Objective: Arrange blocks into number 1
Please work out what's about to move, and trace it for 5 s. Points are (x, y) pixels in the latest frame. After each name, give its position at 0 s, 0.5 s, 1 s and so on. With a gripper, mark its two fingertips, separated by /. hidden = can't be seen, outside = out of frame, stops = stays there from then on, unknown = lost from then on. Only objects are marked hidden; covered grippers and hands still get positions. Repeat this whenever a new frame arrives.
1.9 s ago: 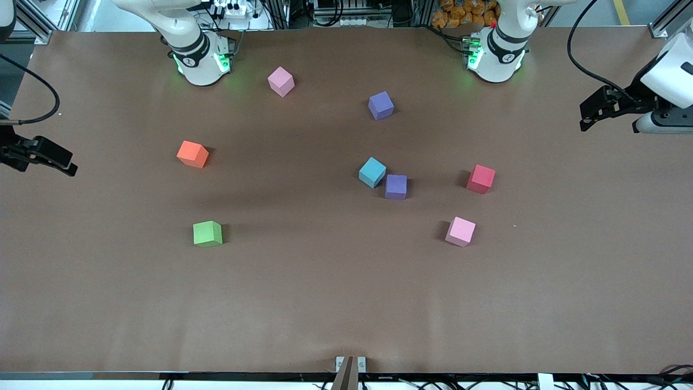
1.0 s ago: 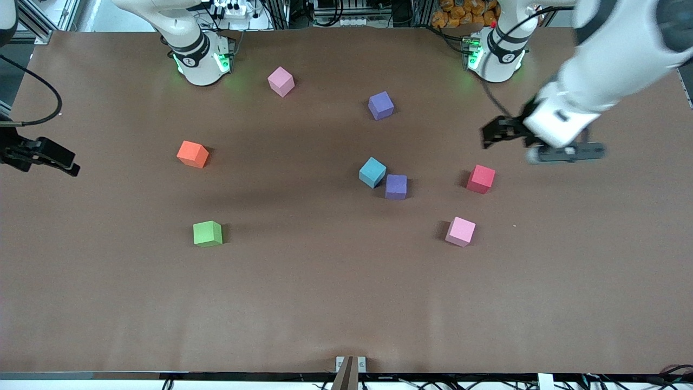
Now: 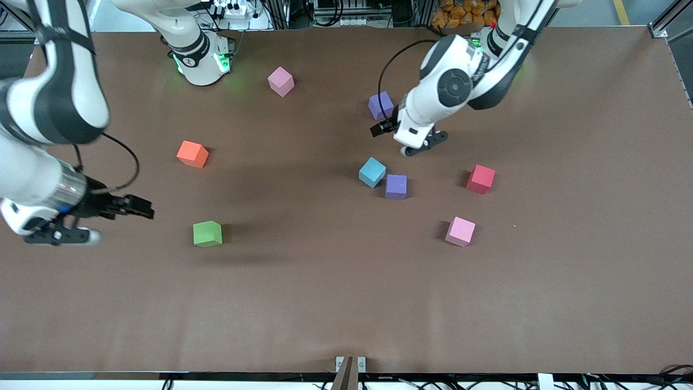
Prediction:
purple block: (381, 105) (381, 105) (381, 106) (380, 106) (380, 107) (365, 101) (355, 95) (355, 94) hidden hidden (355, 94)
green block: (208, 233) (208, 233) (208, 233) (208, 233) (208, 233) (208, 233) (200, 238) (197, 233) (208, 220) (234, 203) (297, 161)
robot's left gripper: (376, 134)/(402, 122) (367, 111)/(391, 101) (372, 109)/(395, 98) (369, 108)/(391, 98) (370, 105)/(384, 99) (356, 96)/(372, 93) (345, 88)/(361, 87) (344, 86)/(360, 86) (341, 91)/(363, 90) (335, 104)/(362, 99) (377, 155)/(402, 141)
robot's right gripper: (115, 216)/(151, 216) (167, 249)/(199, 243) (175, 238)/(205, 233) (181, 232)/(210, 228) (187, 236)/(215, 231) (193, 237)/(215, 233) (188, 240)/(206, 238) (187, 231)/(205, 230) (198, 213)/(216, 214) (221, 201)/(238, 203) (293, 156)/(311, 159)

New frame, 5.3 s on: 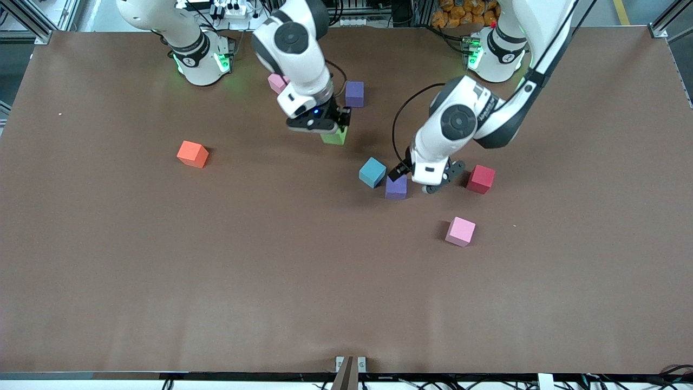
green block: (335, 132) (351, 116) (356, 115) (356, 113) (354, 117) (354, 116) (354, 116) (354, 116) (354, 116) hidden hidden
teal block: (372, 172) (372, 172) (372, 172) (372, 172) (372, 173) (371, 177) (366, 177) (353, 165) hidden hidden hidden
robot's left gripper: (395, 176)/(417, 159) (388, 185)/(407, 165) (374, 180)/(392, 160) (366, 181)/(383, 161) (361, 182)/(379, 163) (364, 185)/(376, 172) (357, 180)/(371, 170) (343, 156)/(360, 153) (342, 144)/(359, 145) (345, 136)/(362, 137) (345, 134)/(361, 135)
robot's right gripper: (323, 129)/(341, 130) (343, 113)/(360, 113) (348, 113)/(364, 112) (347, 107)/(365, 107) (342, 106)/(369, 105) (313, 112)/(341, 111) (245, 148)/(275, 144) (195, 155)/(224, 156) (178, 148)/(205, 146) (160, 141)/(184, 145) (171, 146)/(194, 151)

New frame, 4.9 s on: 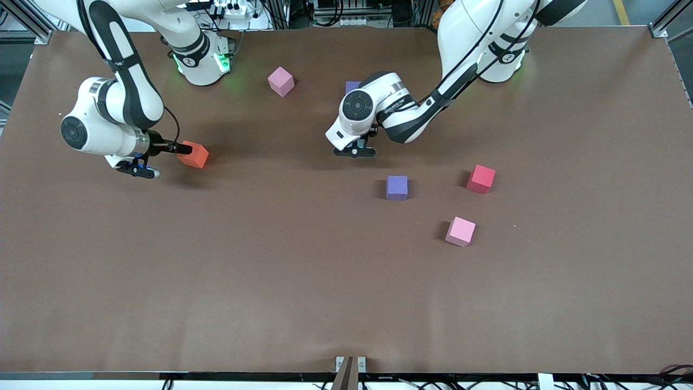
orange block: (193, 154) (192, 154) (191, 155) (191, 155) (202, 159) (264, 154) (324, 151) (342, 155) (351, 150) stops
robot's left gripper: (345, 135)/(362, 136) (344, 133)/(361, 134) (344, 132)/(360, 132) (344, 130)/(362, 130) (343, 139)/(370, 136) (363, 160)/(393, 154) (370, 173)/(399, 167) (383, 181)/(412, 177) (383, 182)/(412, 178) stops
robot's right gripper: (167, 145)/(191, 150) (176, 148)/(200, 153) (177, 151)/(198, 156) (181, 153)/(197, 157) (185, 159)/(202, 163) (244, 161)/(263, 163) (316, 147)/(336, 149) (332, 153)/(351, 153) (342, 146)/(360, 147) (345, 140)/(364, 142) (342, 139)/(368, 141)

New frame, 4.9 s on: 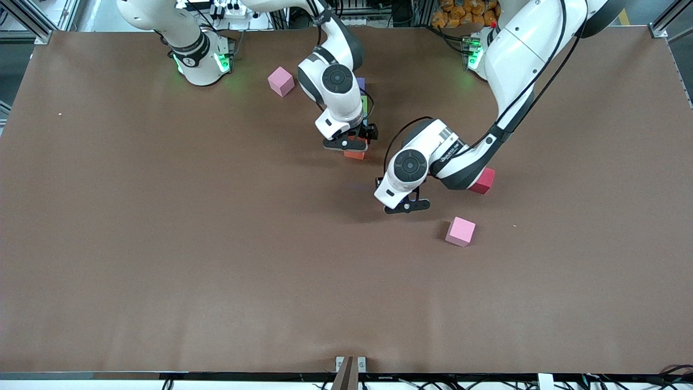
robot's left gripper: (385, 186)/(411, 182) (390, 188)/(407, 185) (374, 186)/(391, 183) (360, 178)/(377, 175) (351, 172)/(368, 171) (348, 168)/(364, 167) (346, 165)/(362, 164) (345, 165)/(363, 164) (347, 181)/(376, 177) (395, 190)/(429, 180) (492, 184)/(531, 174)
robot's right gripper: (342, 139)/(368, 141) (328, 143)/(355, 144) (261, 163)/(290, 162) (162, 170)/(197, 171) (68, 166)/(107, 171) (34, 158)/(78, 163) (20, 156)/(65, 161) (27, 155)/(71, 160) stops

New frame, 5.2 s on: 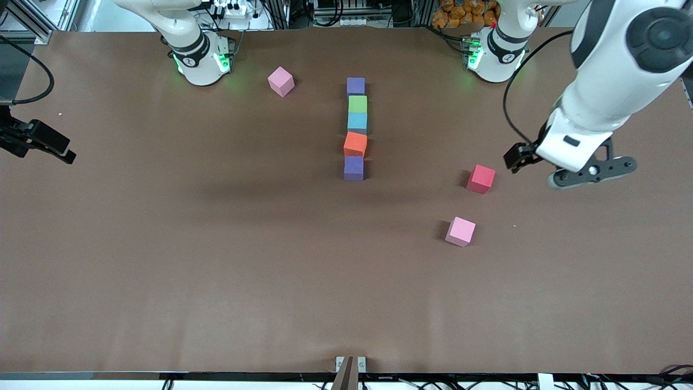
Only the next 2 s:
robot's left gripper: (514, 170)/(556, 161) (570, 144)/(614, 138) (586, 138)/(631, 133) (595, 137)/(642, 132) (578, 133)/(626, 131)

